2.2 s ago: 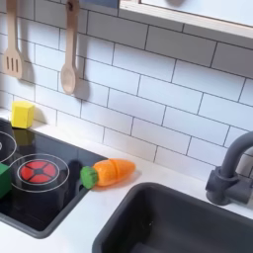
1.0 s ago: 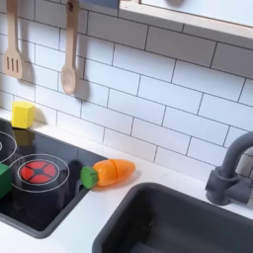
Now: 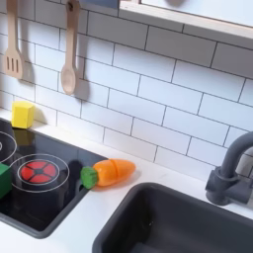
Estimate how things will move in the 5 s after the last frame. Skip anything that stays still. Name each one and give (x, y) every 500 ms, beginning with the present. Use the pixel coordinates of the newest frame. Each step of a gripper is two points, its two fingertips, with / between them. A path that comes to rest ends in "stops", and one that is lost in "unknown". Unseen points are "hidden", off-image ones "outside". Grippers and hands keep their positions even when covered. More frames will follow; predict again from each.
gripper: outside outside outside outside outside outside outside/(1, 168) outside/(11, 175) outside/(13, 173) outside/(12, 170) outside/(6, 173)

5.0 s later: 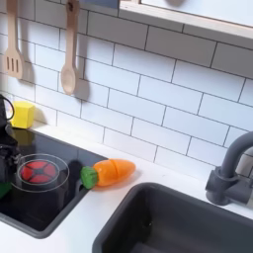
green block: (1, 181) (1, 181) (1, 182) (1, 182) (1, 181) (0, 181) (1, 178) (1, 172) (3, 174) (11, 182) (27, 194)
gripper: outside/(6, 173) outside outside outside outside outside outside outside outside outside/(5, 179) (8, 186)/(23, 192)

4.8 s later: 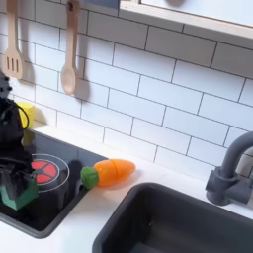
green block: (19, 189) (38, 201) (51, 207) (58, 214) (66, 221) (69, 223) (69, 223) (69, 222) (68, 221) (68, 220) (66, 218)
gripper: (1, 182)/(16, 188) (20, 193)/(35, 199) (33, 199)/(48, 205) (41, 208)/(55, 215) (50, 215)/(65, 222) (52, 217)/(67, 225) (44, 215)/(73, 230) (38, 210)/(69, 225) (35, 207)/(66, 222) stops

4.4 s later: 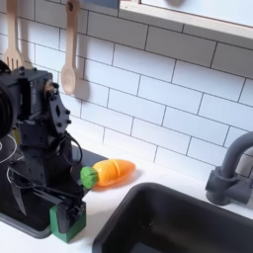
green block: (68, 221) (66, 218) (64, 216) (64, 216) (64, 218) (65, 220) (65, 222) (67, 220) (77, 230) (87, 230) (96, 219)
gripper: (35, 207)/(66, 222) (35, 207)/(66, 222) (37, 204)/(67, 218) (42, 215)/(70, 230) (53, 225)/(69, 234) (53, 226)/(69, 235) (52, 223)/(68, 232) (52, 222)/(68, 231) (66, 236)/(82, 245) (72, 238)/(89, 247) (85, 218)/(101, 226)

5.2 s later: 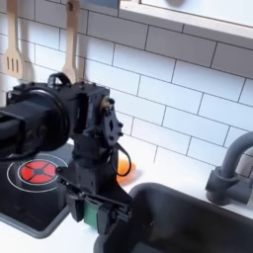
green block: (100, 213) (113, 229) (127, 244) hidden hidden hidden hidden (145, 251) stops
gripper: (87, 215)/(103, 223) (101, 225)/(117, 234) (118, 250)/outside outside outside outside (110, 247)/outside (98, 229)/(129, 245) (92, 218)/(124, 233) (81, 209)/(113, 223) (60, 190)/(90, 201)

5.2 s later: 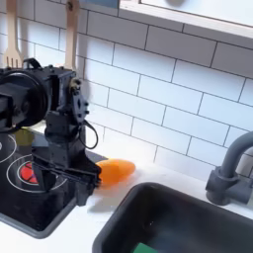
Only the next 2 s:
gripper: (52, 187)/(82, 196) (35, 176)/(65, 184) (31, 172)/(61, 179) (18, 169)/(50, 177) (15, 167)/(47, 175)

